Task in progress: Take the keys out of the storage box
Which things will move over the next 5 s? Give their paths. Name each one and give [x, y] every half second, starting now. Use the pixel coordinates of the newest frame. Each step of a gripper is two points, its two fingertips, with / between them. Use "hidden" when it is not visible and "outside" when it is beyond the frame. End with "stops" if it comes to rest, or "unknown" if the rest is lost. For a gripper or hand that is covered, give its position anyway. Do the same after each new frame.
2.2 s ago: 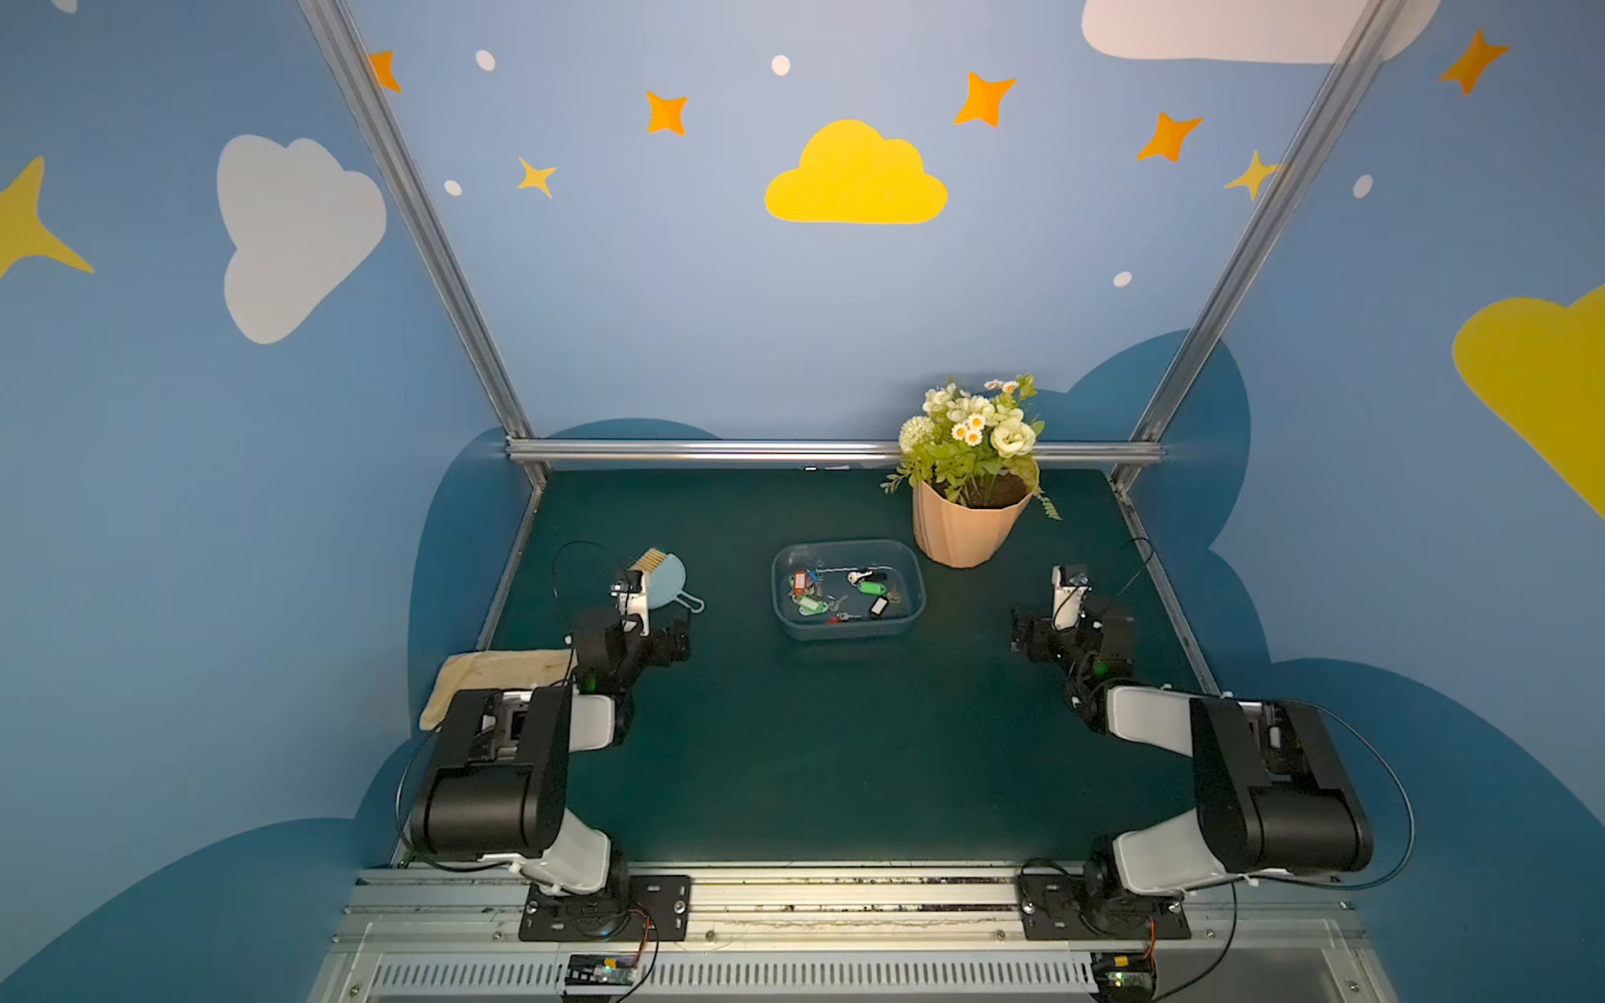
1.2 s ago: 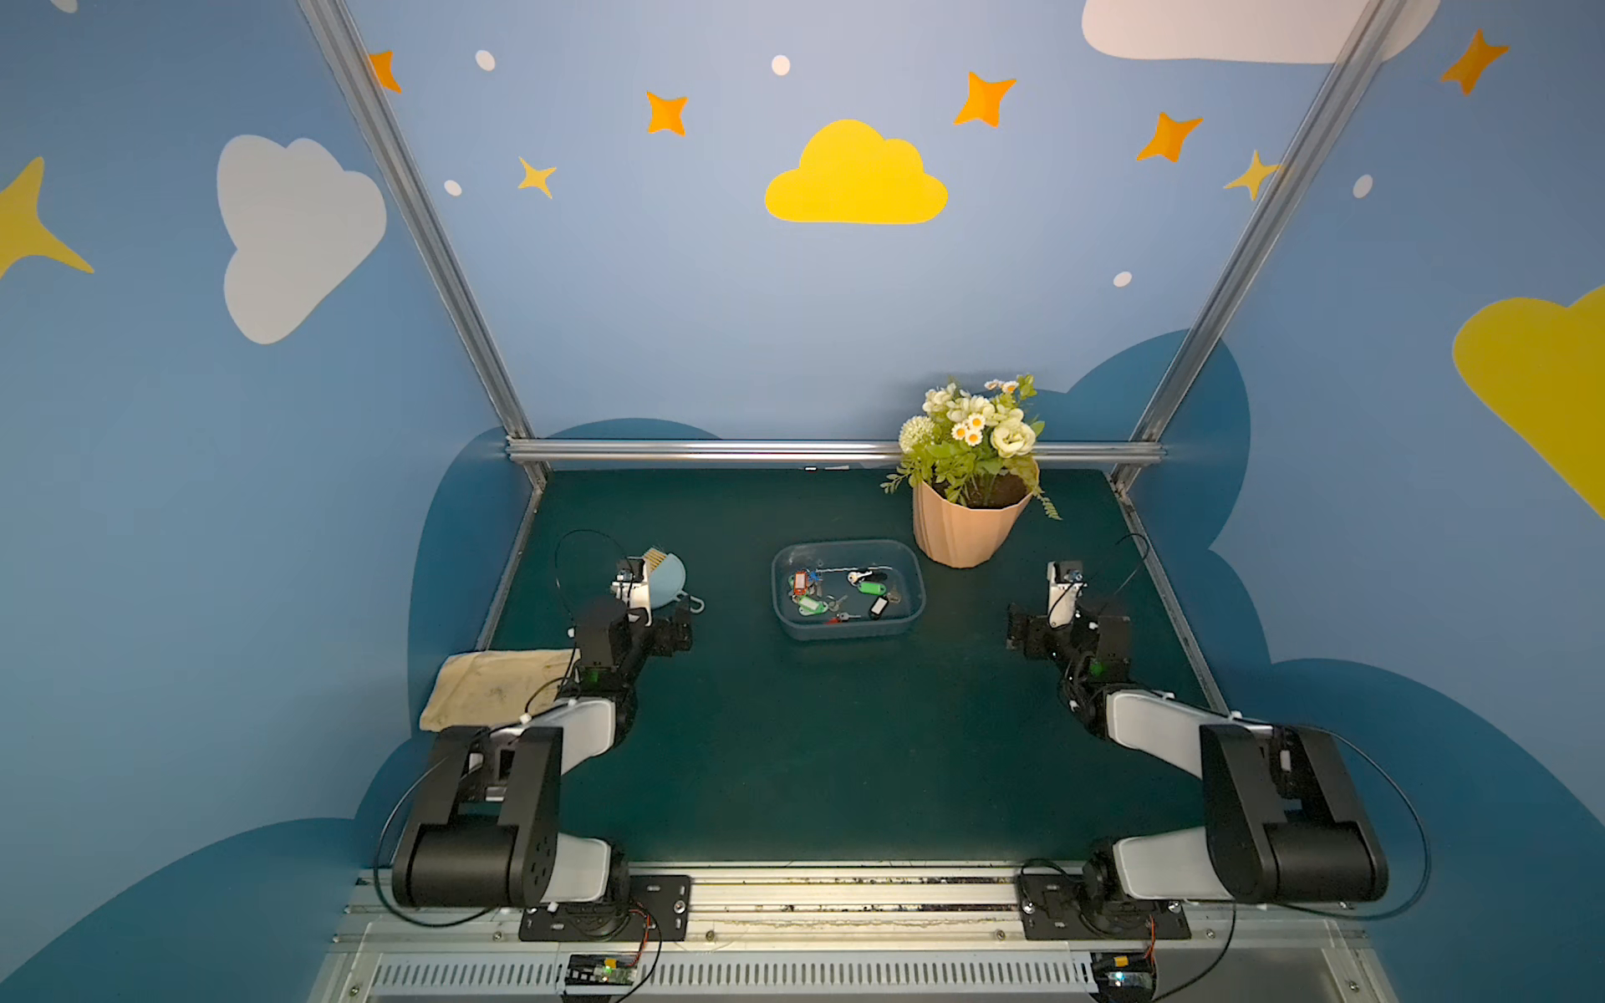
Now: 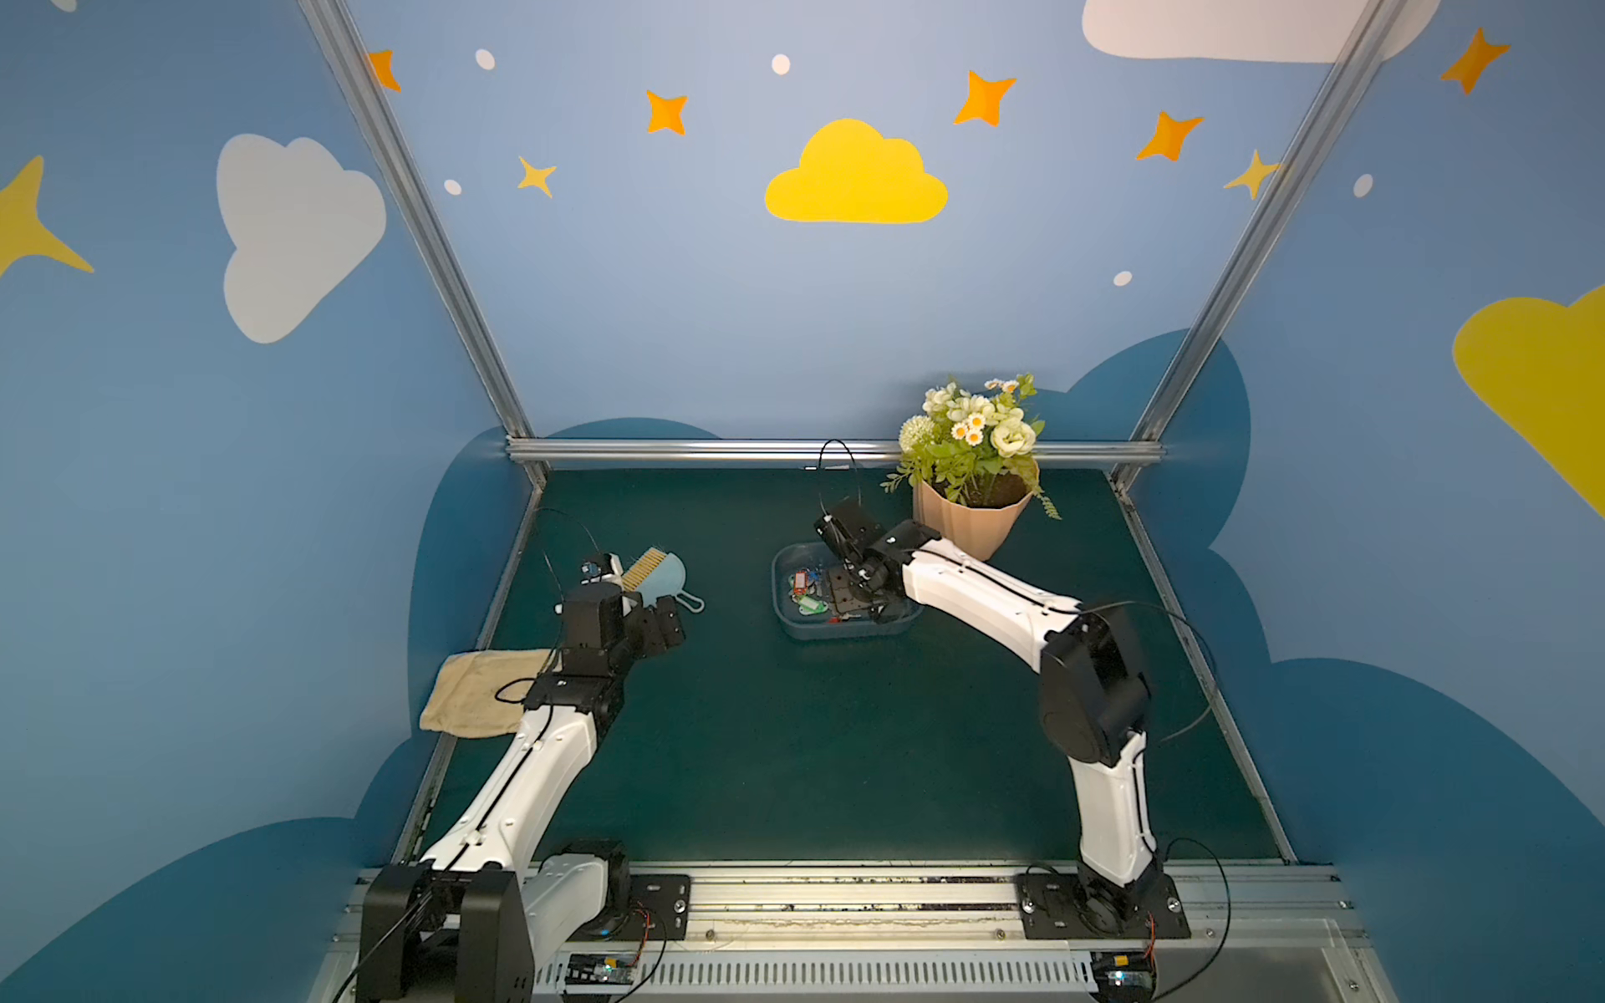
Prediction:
left gripper: [672, 602]/[682, 642] [672, 604]/[682, 647] [673, 604]/[683, 647] [674, 604]/[685, 647] [675, 607]/[685, 649] [734, 587]/[738, 621] [793, 568]/[792, 592] [833, 560]/[831, 582] [843, 568]/[836, 584] [844, 564]/[840, 576] [841, 562]/[839, 570]
right gripper: [835, 579]/[843, 614] [833, 584]/[858, 599] [836, 584]/[855, 596] [840, 584]/[853, 592] [840, 577]/[850, 582] [837, 571]/[844, 578] [833, 565]/[839, 575] [843, 562]/[845, 572] stops

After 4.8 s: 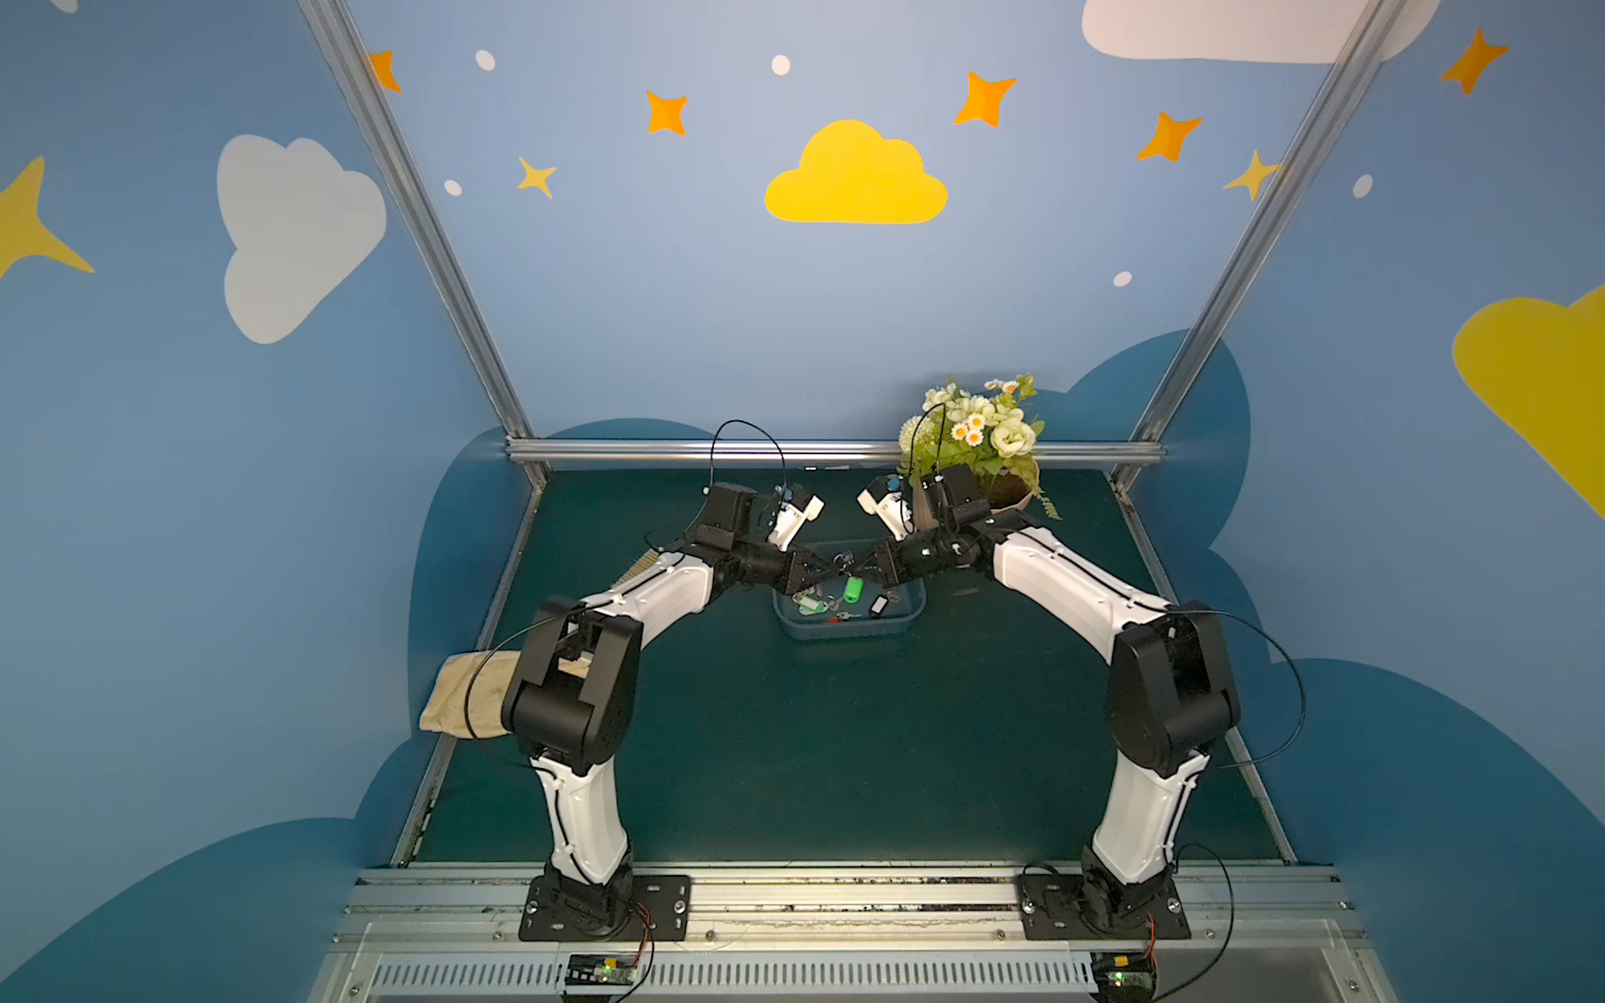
key with black tag: [845, 564] [835, 562] [835, 569] [843, 637] hidden [782, 740] stops
left gripper: [845, 564]/[843, 572] [835, 559]/[833, 567] [835, 559]/[833, 567] [843, 629]/[840, 637] [790, 727]/[785, 737] [790, 731]/[785, 739] [778, 662]/[777, 704] [767, 638]/[763, 685] stops
right gripper: [853, 559]/[855, 569] [843, 554]/[845, 564] [858, 552]/[863, 572] [890, 572]/[898, 604] [868, 589]/[880, 632] [870, 591]/[882, 634] [842, 588]/[857, 626] [801, 585]/[816, 612] [793, 579]/[807, 602] stops

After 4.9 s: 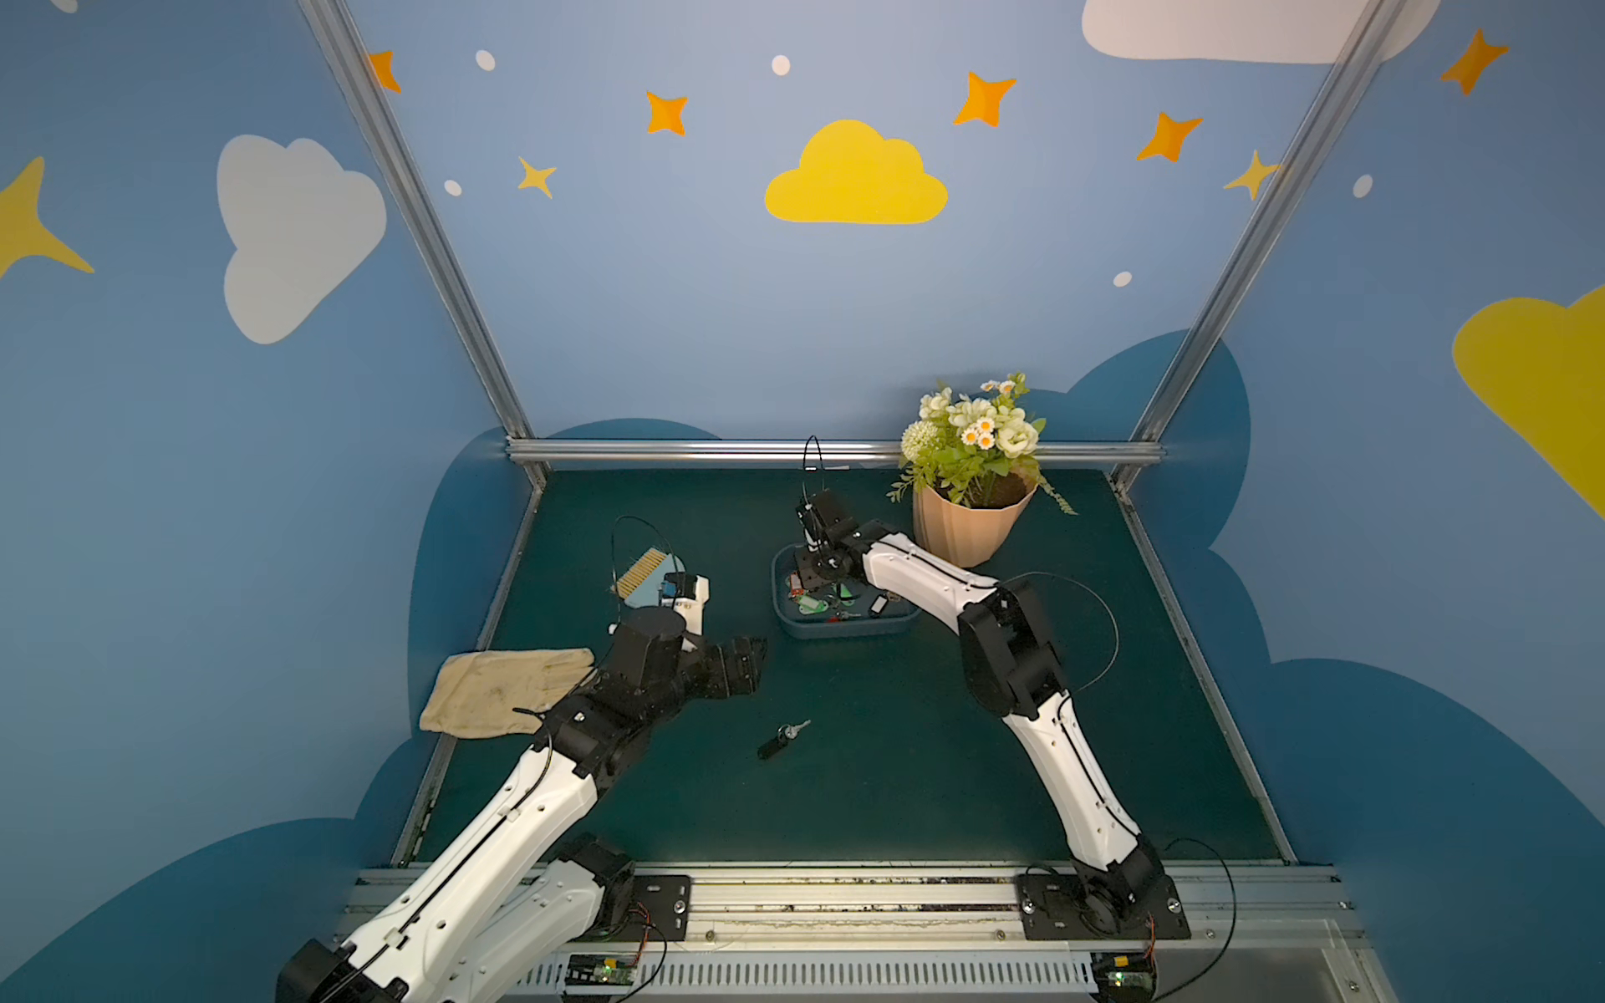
key with pink tag: [795, 584] [794, 584] [798, 583] [820, 580] [830, 587] [828, 592] hidden hidden [838, 582] stops
key with pale teal tag: [812, 604] [812, 604] [812, 604] [812, 604] [812, 604] [812, 604] [812, 602] [817, 598] [843, 592] [850, 597] [849, 653]
right gripper: [800, 579]/[810, 592] [800, 581]/[810, 592] [802, 579]/[812, 589] [815, 567]/[825, 580] [838, 569]/[848, 587] [843, 577]/[858, 597] [823, 589]/[838, 604] [825, 587]/[836, 600] [835, 577]/[845, 587] [850, 577]/[858, 587] [860, 641]/[867, 651]

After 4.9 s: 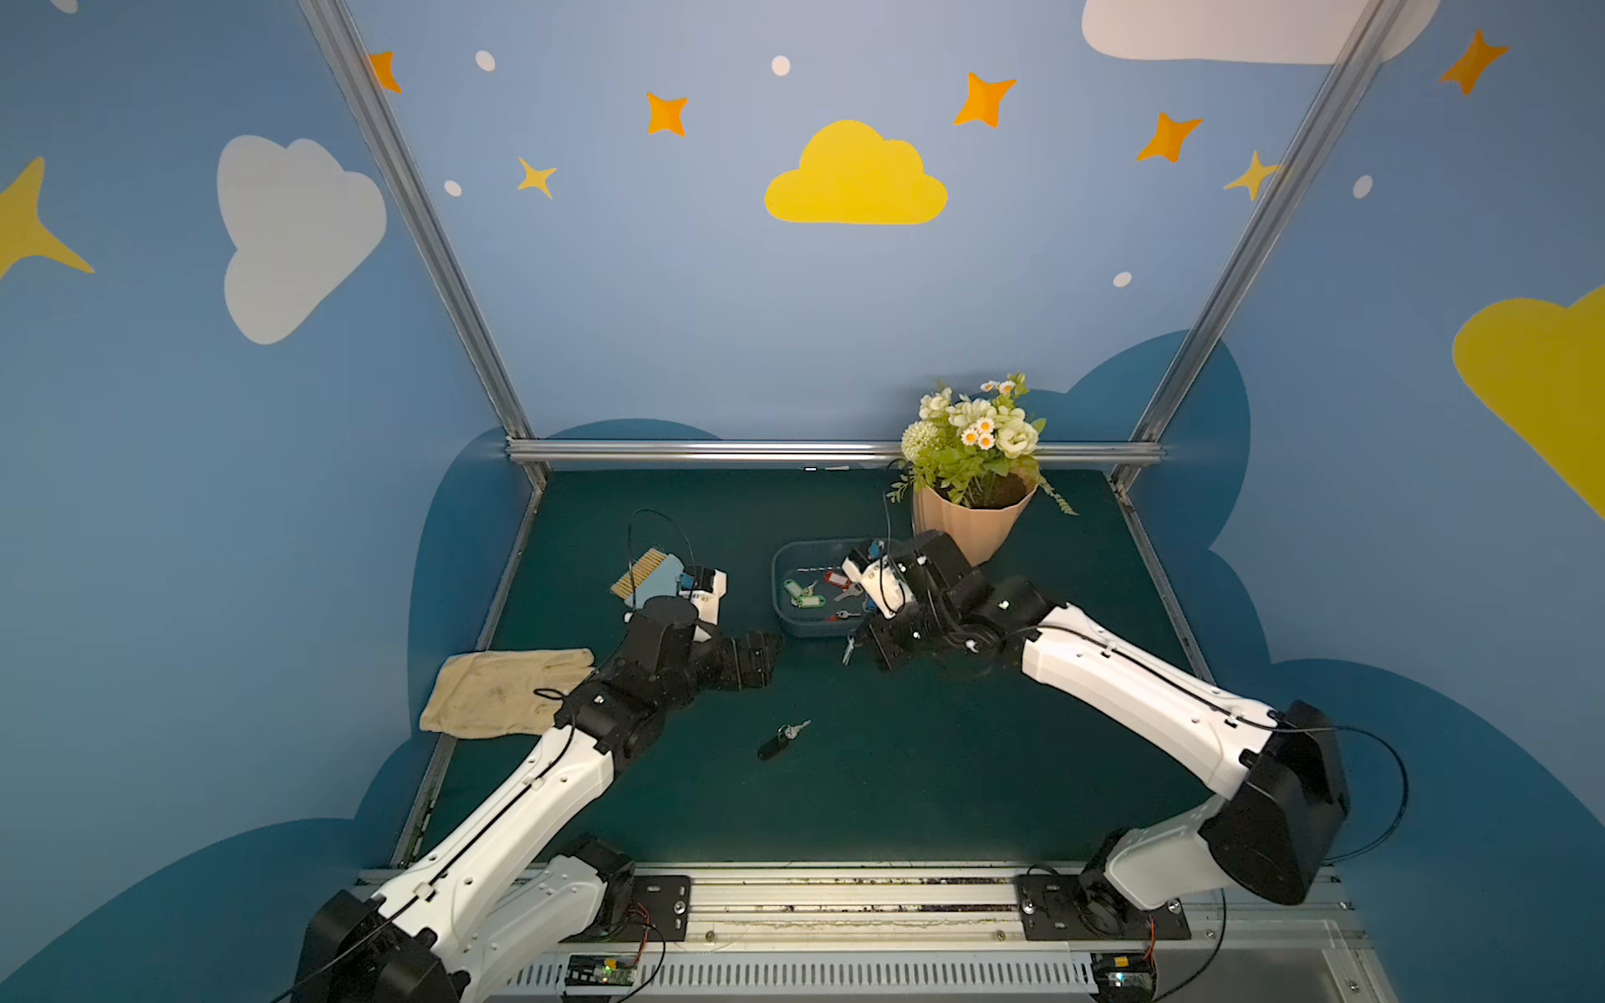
key with black tag: [782, 740] [782, 740] [782, 740] [782, 740] [782, 740] hidden hidden [793, 695] stops
key with pale teal tag: [850, 647] [845, 679] stops
left gripper: [775, 637]/[767, 682] [790, 672]/[778, 720] [802, 707]/[787, 755] [801, 716]/[787, 764] [803, 723]/[790, 766] [809, 707]/[800, 747] [810, 672]/[802, 712] [820, 649]/[812, 700] [762, 554]/[762, 604] [752, 487]/[760, 531] [752, 488]/[762, 525]
right gripper: [863, 634]/[870, 644] [849, 668]/[856, 679] [833, 687]/[840, 700] [833, 671]/[849, 694] [855, 654]/[874, 691] [882, 647]/[898, 690] [900, 649]/[913, 695] [900, 629]/[913, 675] [828, 557]/[838, 589] [834, 530]/[842, 560] [834, 548]/[844, 574]

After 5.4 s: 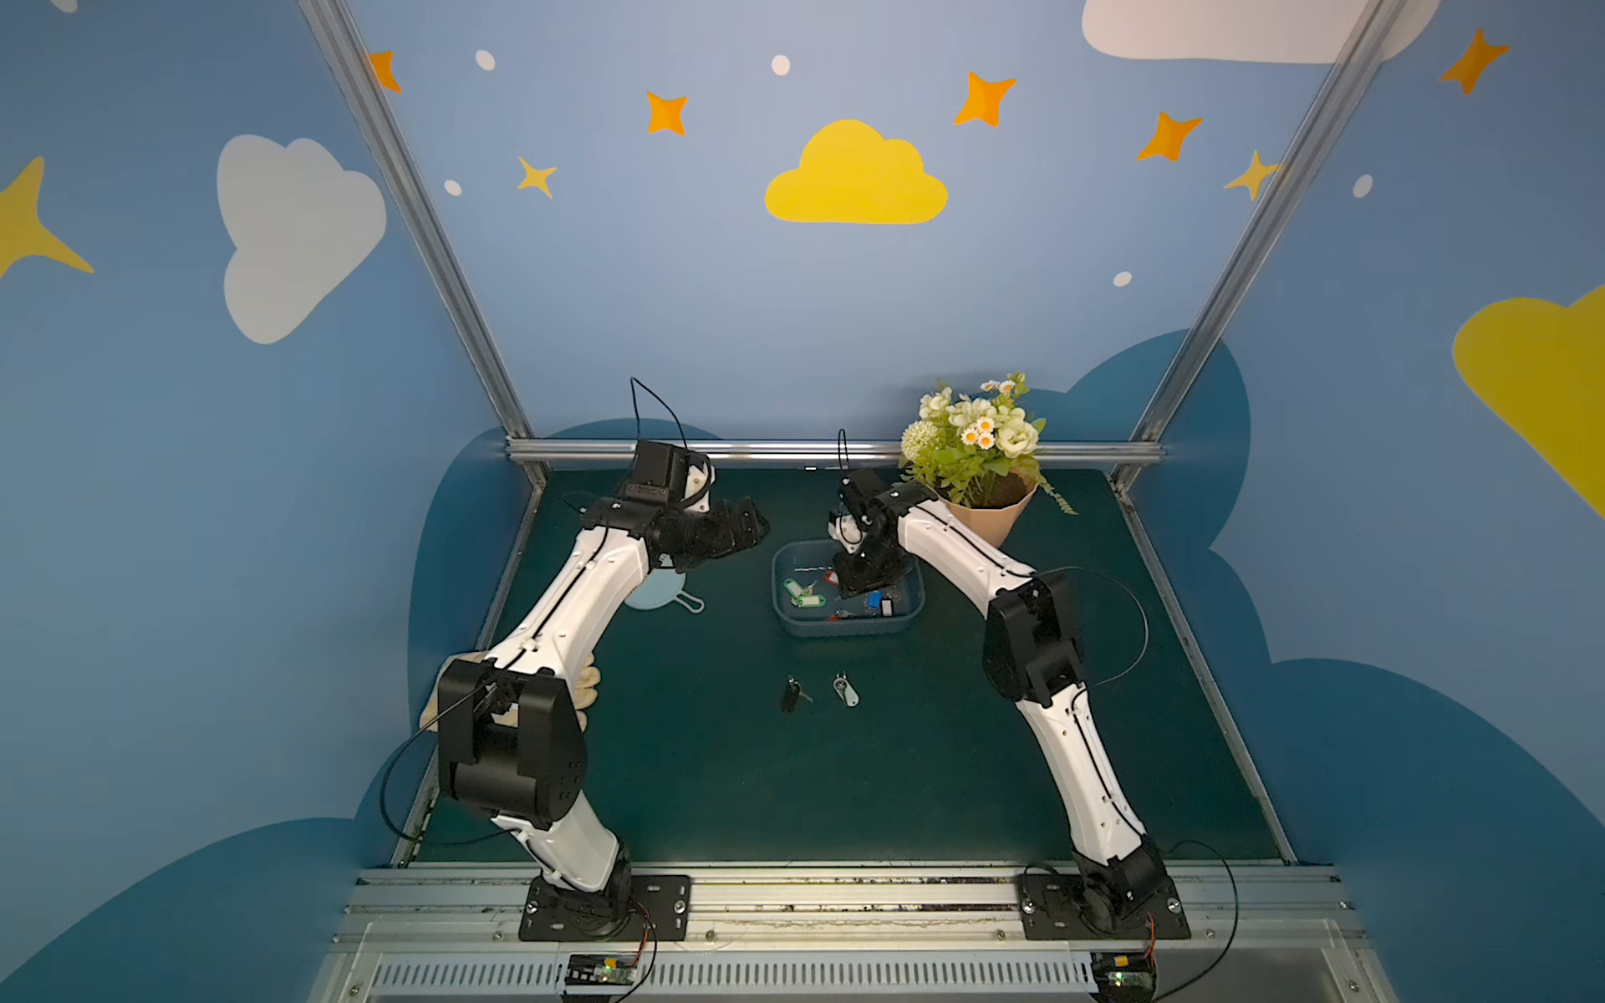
key with pink tag: [840, 582] [840, 582] [845, 575] [860, 585] [898, 653] [891, 680] stops
left gripper: [755, 501]/[765, 534] [757, 509]/[765, 539] [761, 505]/[769, 535] [777, 504]/[784, 533] [829, 517]/[832, 542] [835, 528]/[837, 552] [835, 533]/[836, 553] [835, 539]/[835, 554] [839, 517]/[839, 542] [855, 536]/[848, 560] [864, 544]/[854, 567]
right gripper: [833, 572]/[845, 594] [835, 576]/[843, 590] [841, 567]/[849, 578] [858, 571]/[865, 581] [896, 635]/[904, 644] [891, 668]/[899, 676] [893, 675]/[902, 685] [895, 682]/[905, 695] [897, 643]/[912, 671] [928, 587]/[941, 625] [936, 572]/[949, 612]

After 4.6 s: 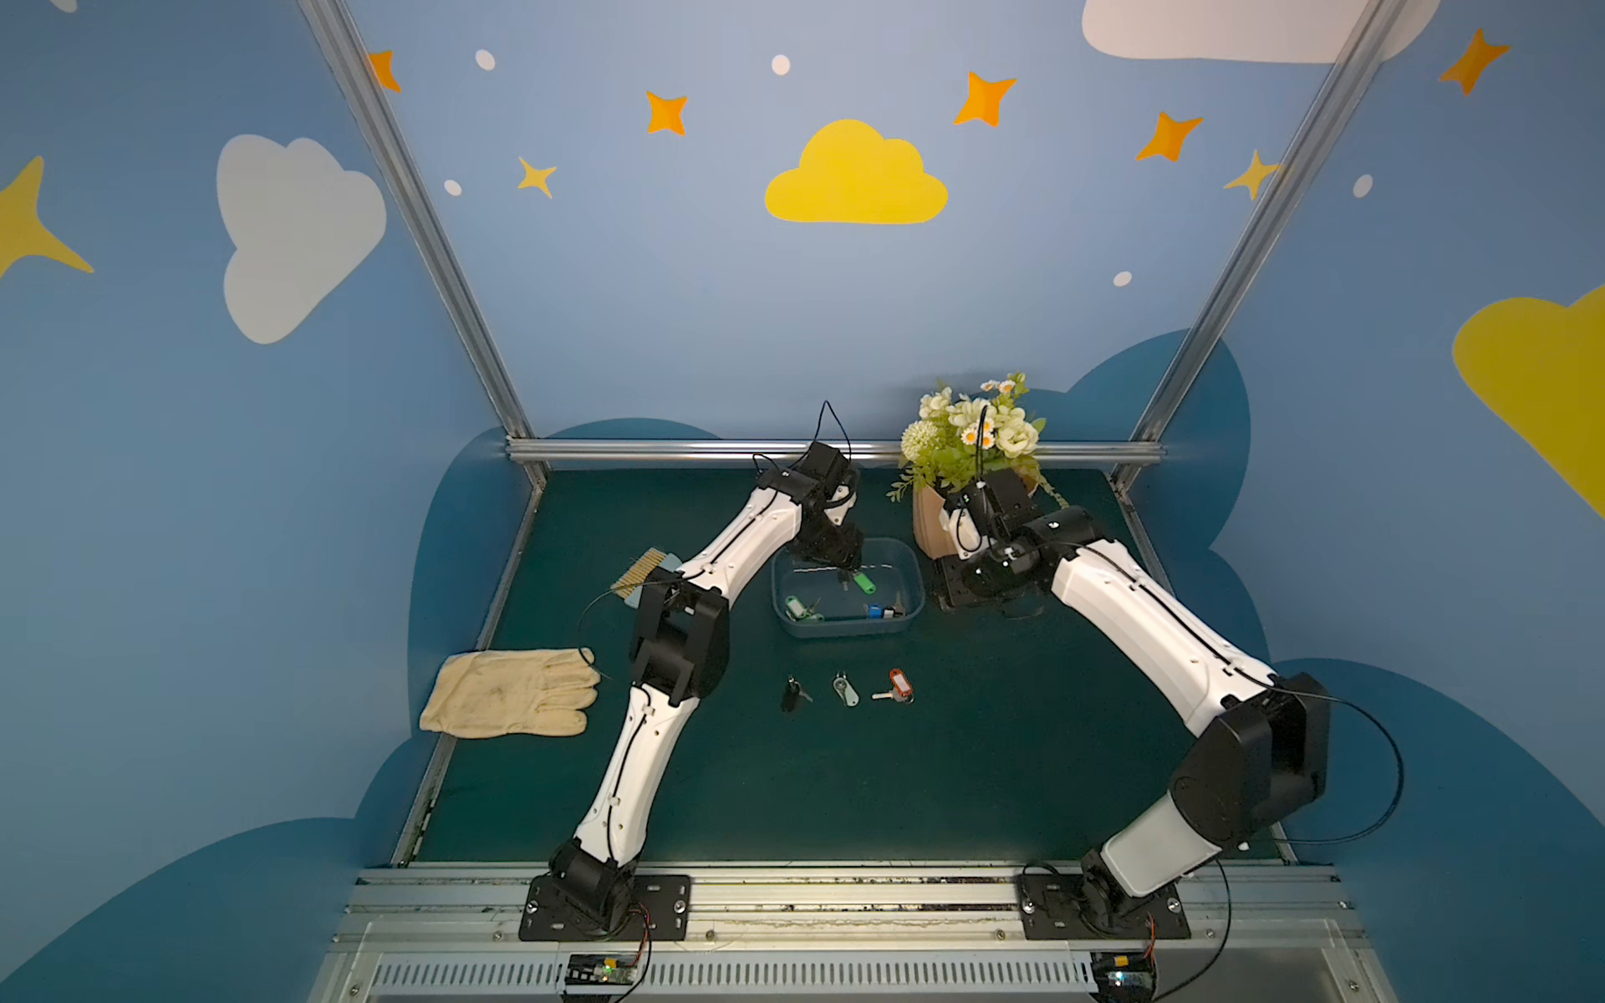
key with bright green tag: [860, 582] [860, 582] [860, 582] hidden hidden hidden [803, 726] [794, 761] stops
left gripper: [860, 544]/[850, 567] [865, 544]/[855, 567] [870, 574]/[860, 584] [865, 569]/[855, 578] [861, 565]/[851, 573] [834, 621]/[824, 628] [803, 713]/[793, 719] [796, 754]/[785, 759] [803, 751]/[779, 761] [775, 608]/[764, 636] [757, 550]/[758, 569]
right gripper: [938, 572]/[950, 612] [935, 572]/[948, 612] [935, 572]/[948, 612] [933, 572]/[946, 613] [931, 572]/[943, 614] [923, 559]/[936, 600] [903, 552]/[916, 589] [886, 567]/[898, 602] [884, 582]/[896, 617] [861, 614]/[883, 645] [825, 628]/[852, 652]

